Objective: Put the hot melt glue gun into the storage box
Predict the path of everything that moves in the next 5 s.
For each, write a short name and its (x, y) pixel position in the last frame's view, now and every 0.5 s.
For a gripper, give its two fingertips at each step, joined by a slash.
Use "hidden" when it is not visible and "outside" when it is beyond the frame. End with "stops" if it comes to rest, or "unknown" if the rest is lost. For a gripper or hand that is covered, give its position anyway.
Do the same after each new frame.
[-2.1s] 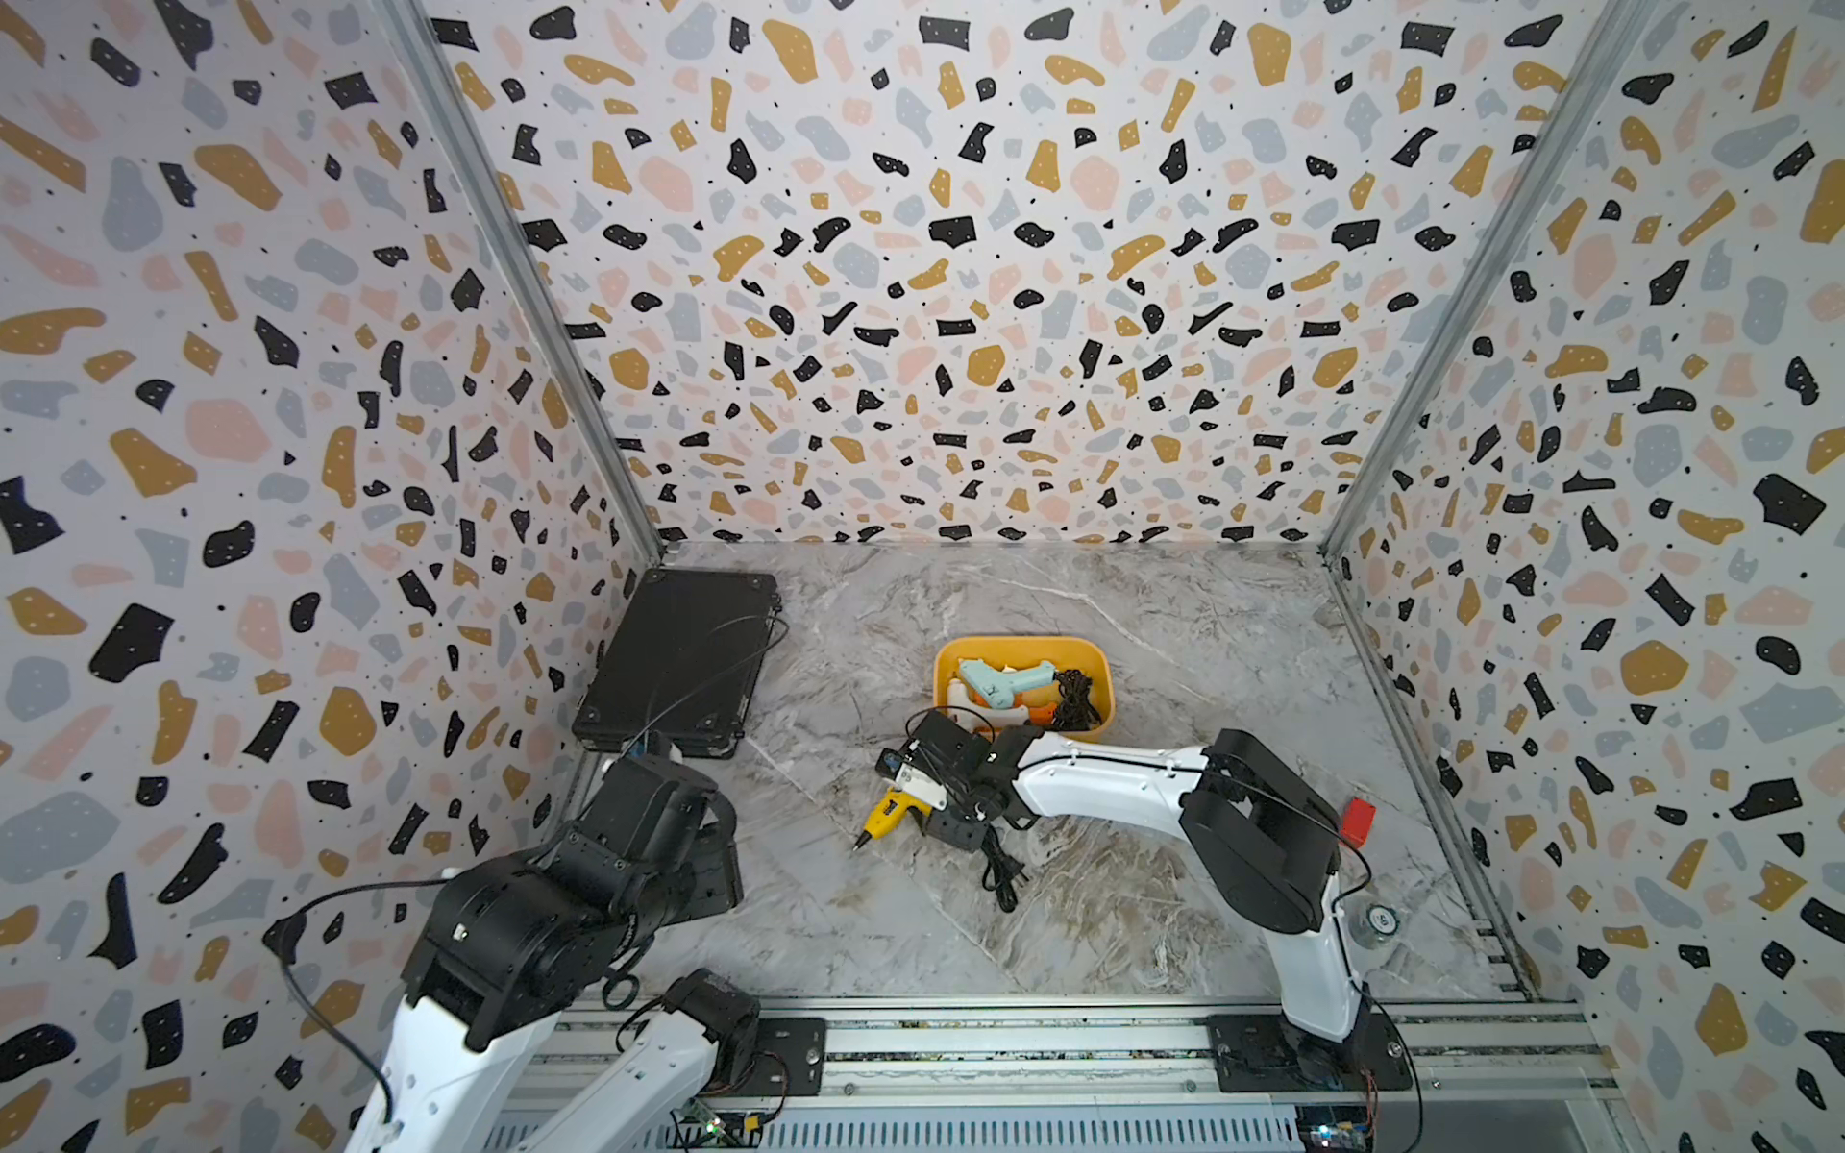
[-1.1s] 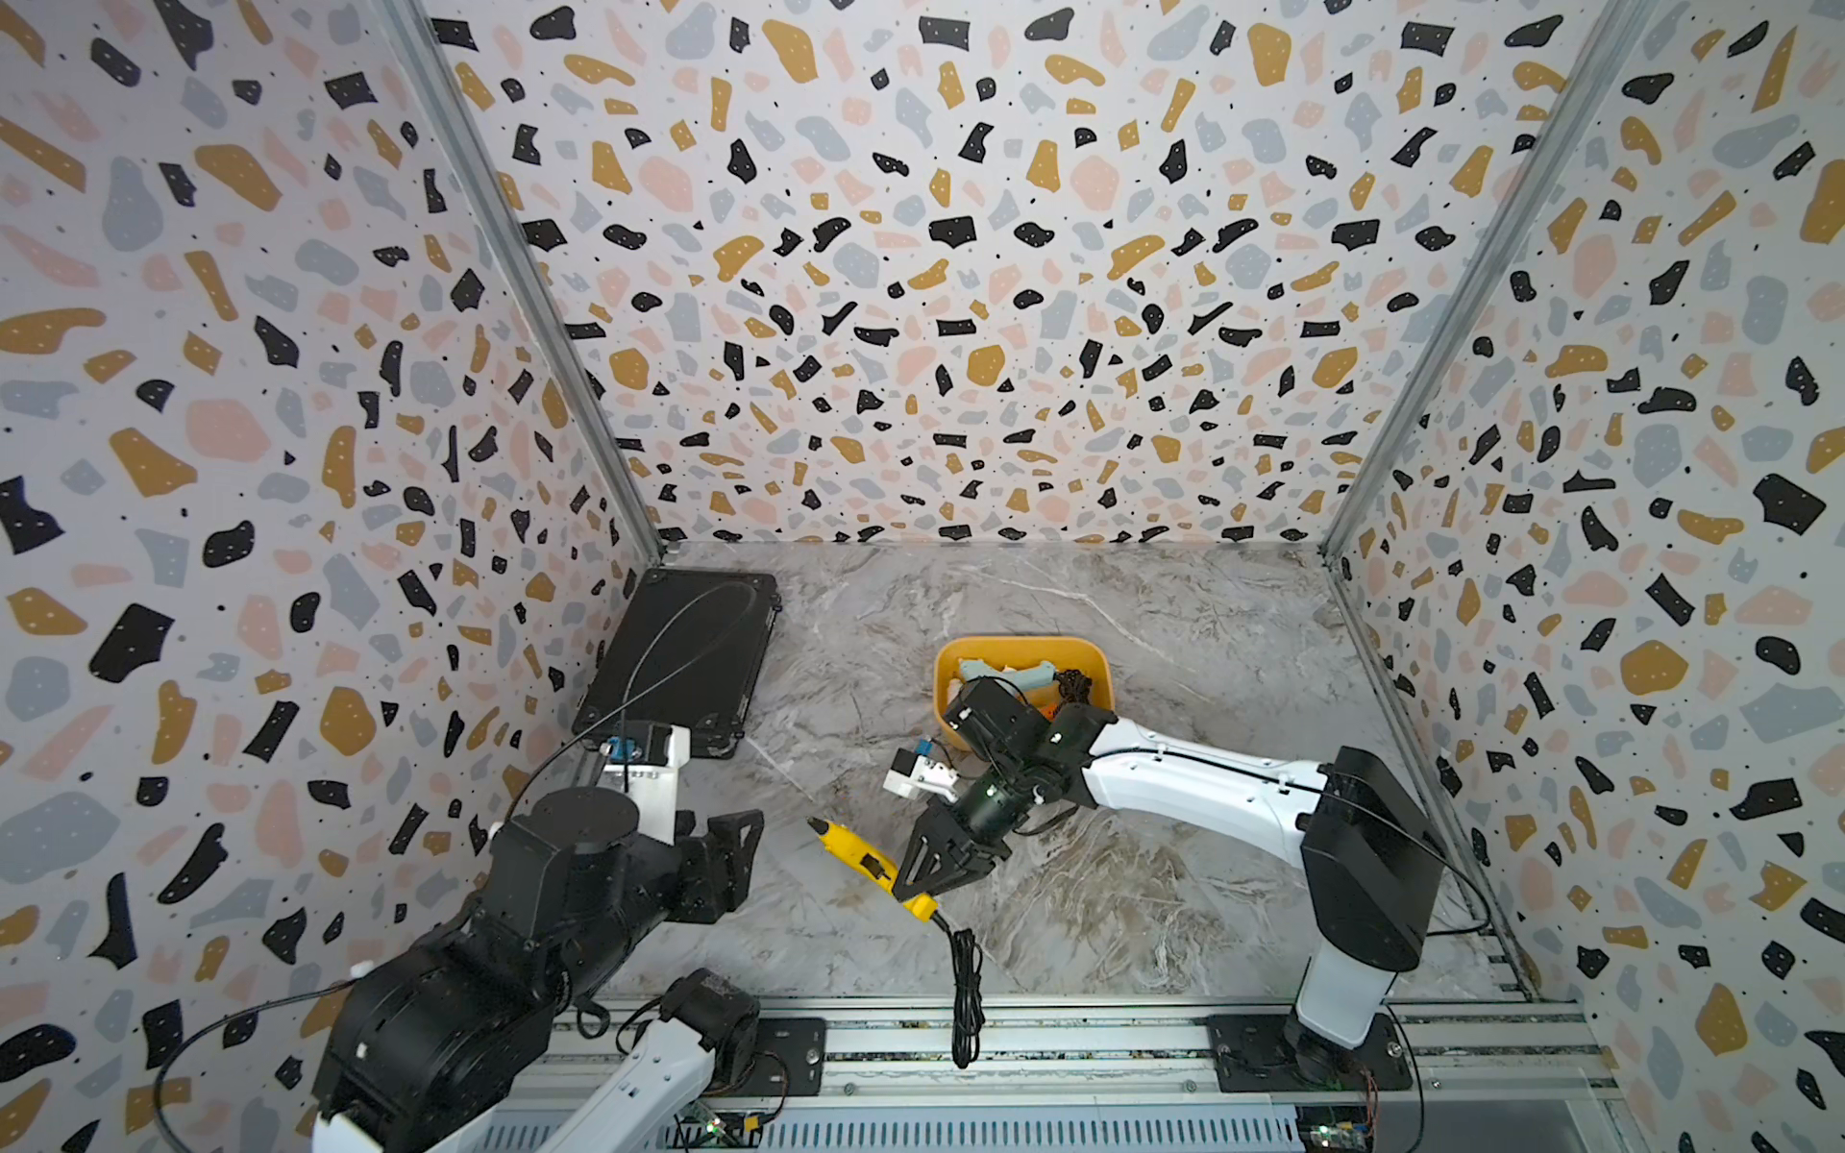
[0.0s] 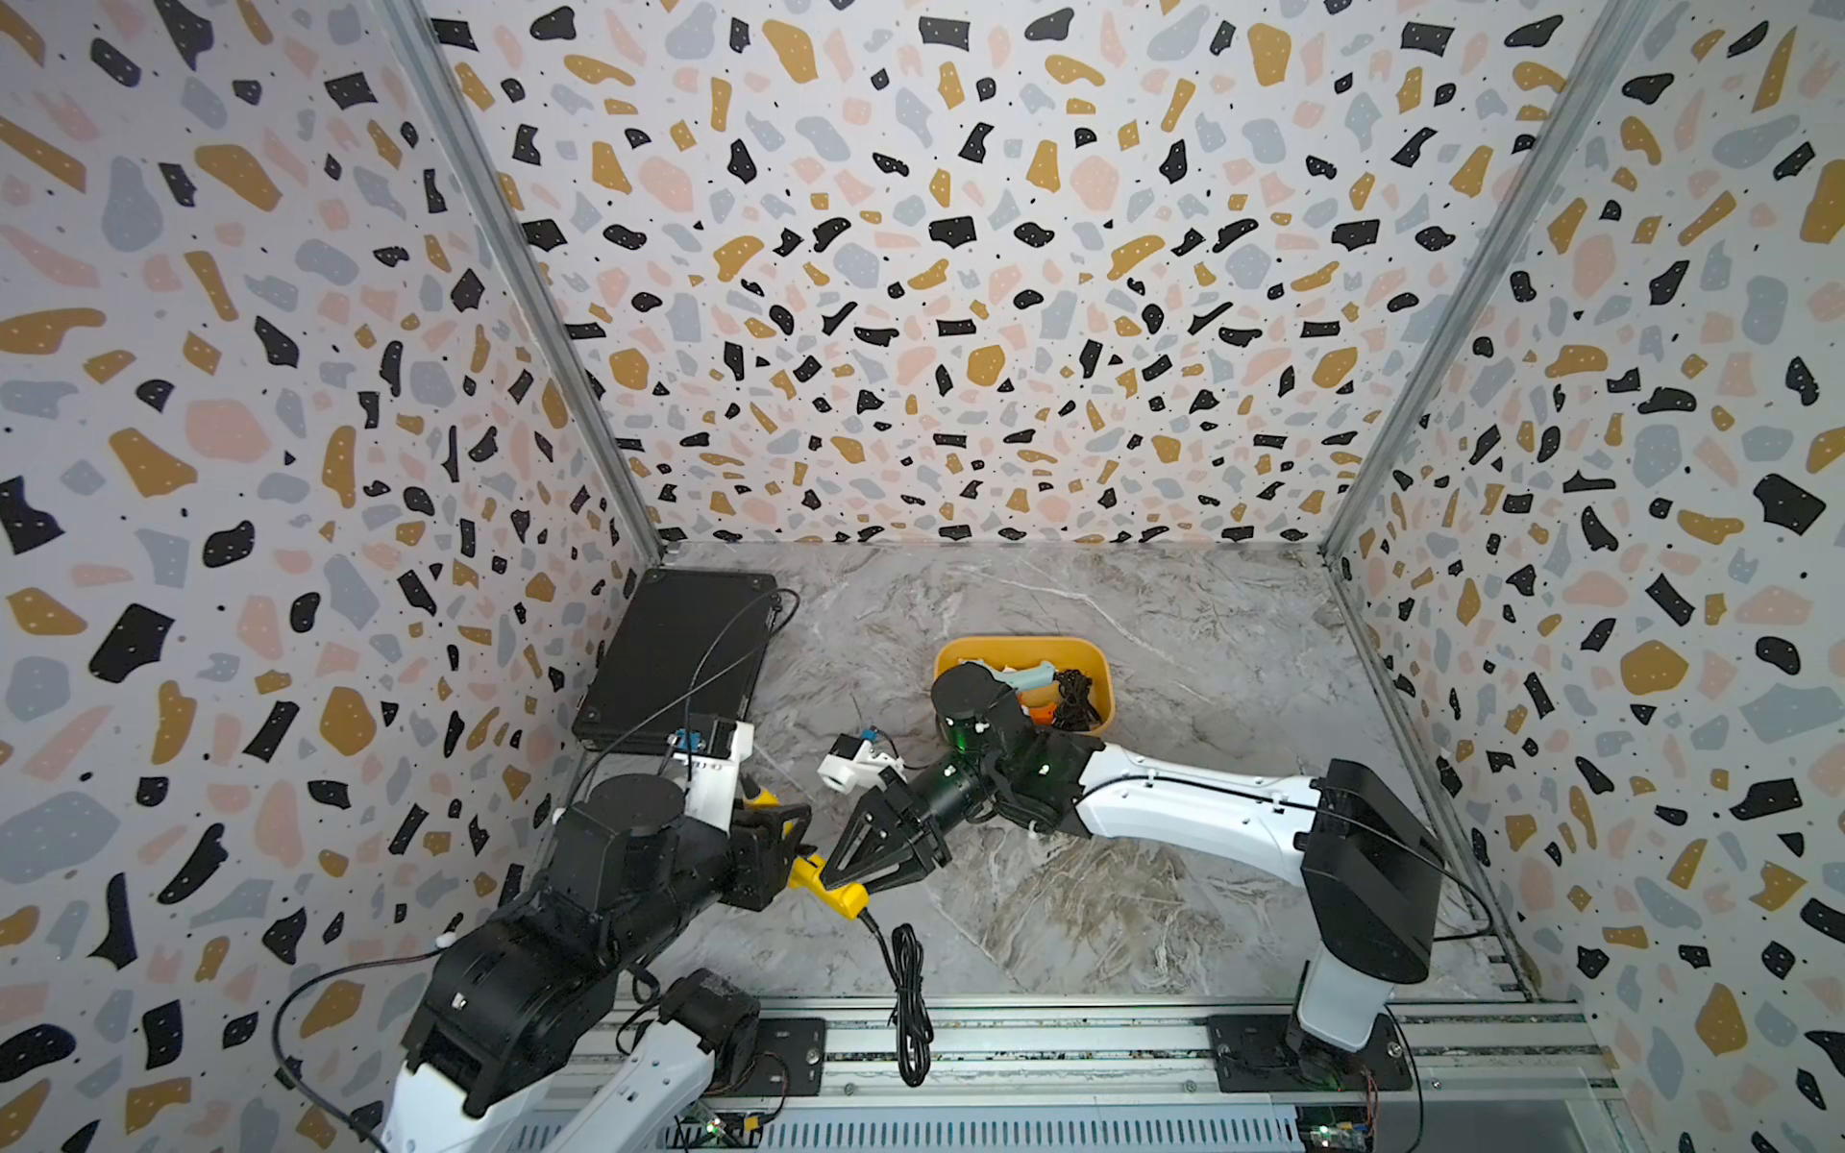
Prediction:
yellow hot melt glue gun: (807, 856) (819, 854) (861, 789) (934, 656) (972, 656) (982, 673) (986, 687) stops
robot's left gripper: (773, 805)/(812, 812) (787, 811)/(816, 815) (808, 731)/(840, 732) (906, 608)/(935, 603) (935, 647)/(959, 638) (952, 677)/(974, 668) (953, 685)/(976, 677) (953, 688)/(987, 675) (948, 685)/(996, 667) (889, 633)/(958, 617) (713, 660)/(797, 638)
robot's right gripper: (826, 882)/(835, 894) (842, 887)/(855, 900) (1018, 809)/(1058, 806) (1153, 870)/(1204, 845) (1197, 910)/(1245, 871) (1178, 908)/(1228, 868) (1174, 901)/(1224, 865) (1172, 905)/(1222, 870) (1171, 907)/(1220, 872) (1158, 864)/(1211, 827) (1163, 773)/(1238, 743)

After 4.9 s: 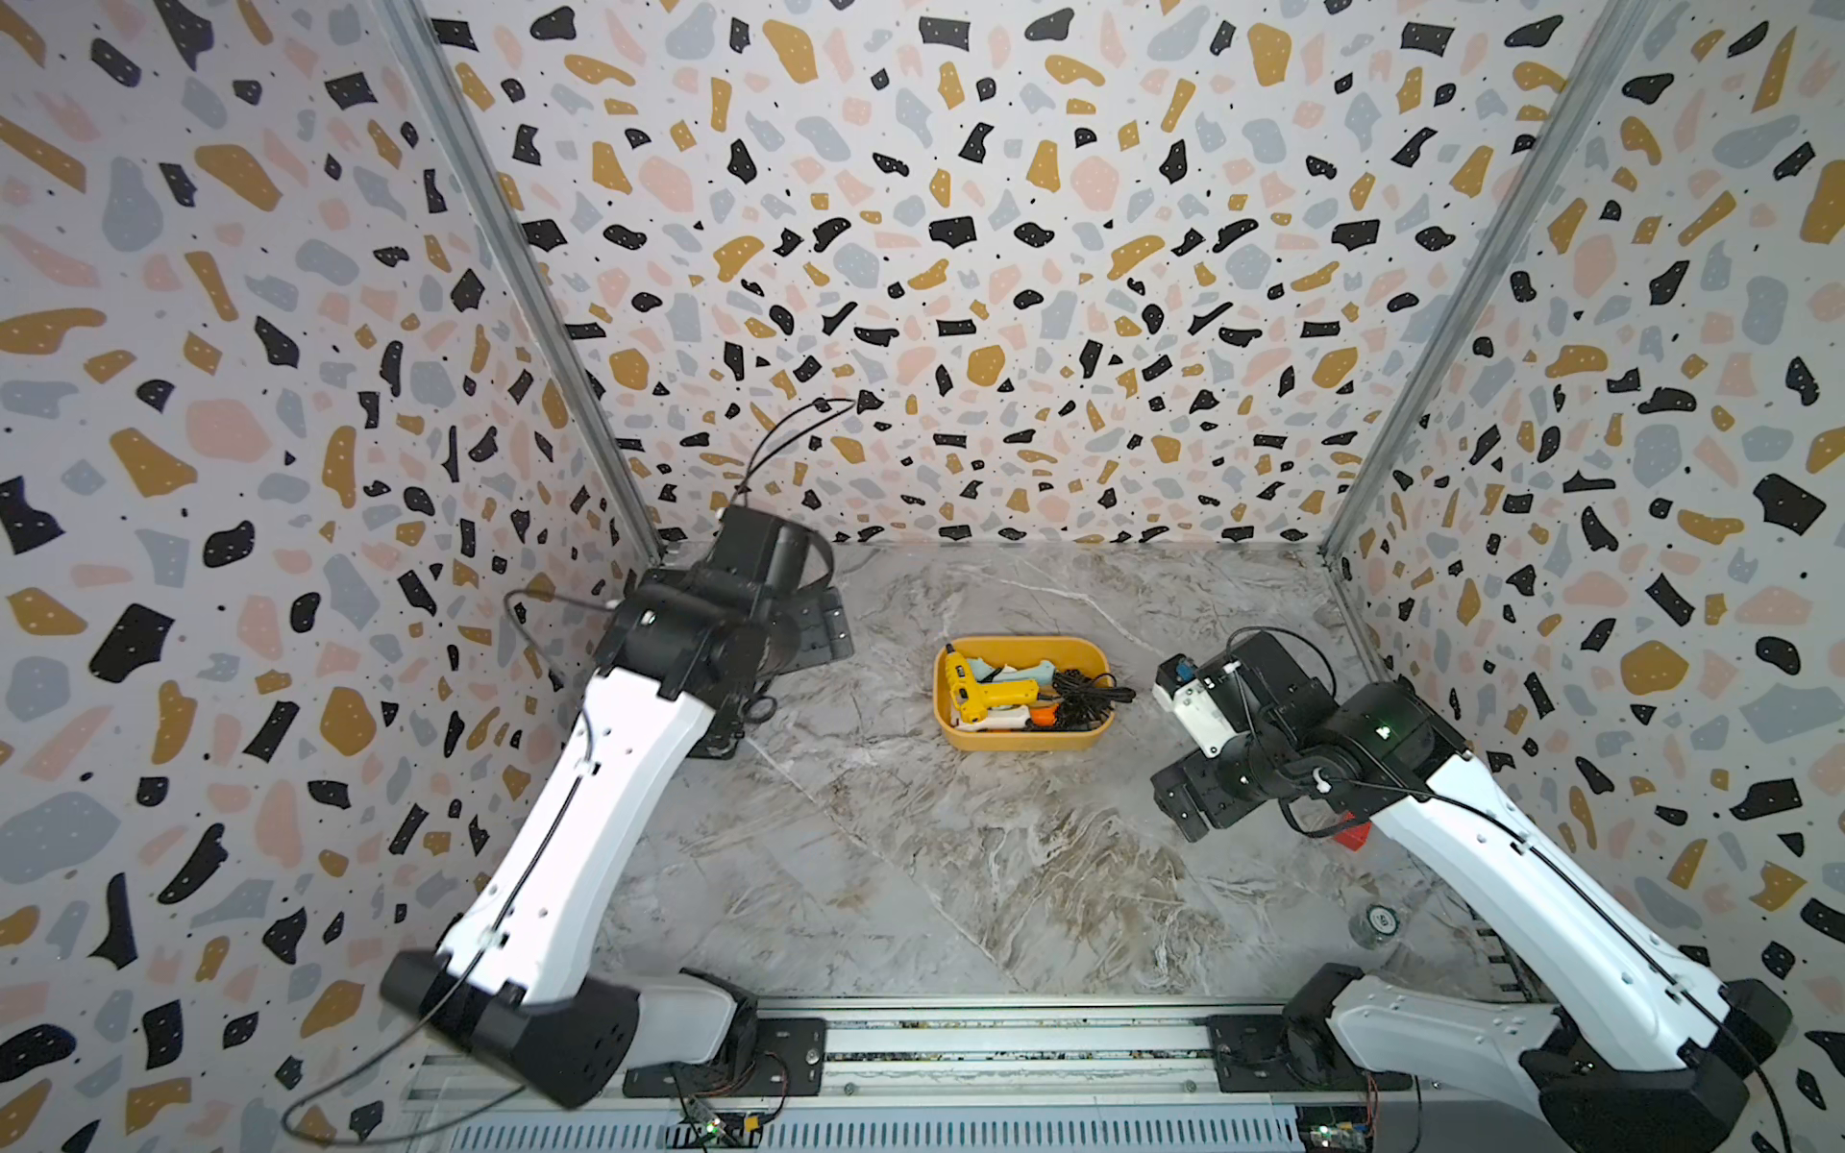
robot's left gripper: (751, 647)/(832, 628) (701, 681)/(793, 679) (672, 723)/(762, 713) (673, 752)/(752, 730) (698, 745)/(770, 728) (705, 730)/(778, 715) stops
robot's right gripper: (1160, 800)/(1230, 756) (1188, 715)/(1270, 703) (1239, 721)/(1321, 719) (1232, 720)/(1306, 721) (1222, 719)/(1295, 721) (1219, 714)/(1292, 716) (1211, 715)/(1282, 714) (1205, 717)/(1275, 713) (1218, 718)/(1290, 719) (1206, 721)/(1277, 717) (1205, 721)/(1275, 717)

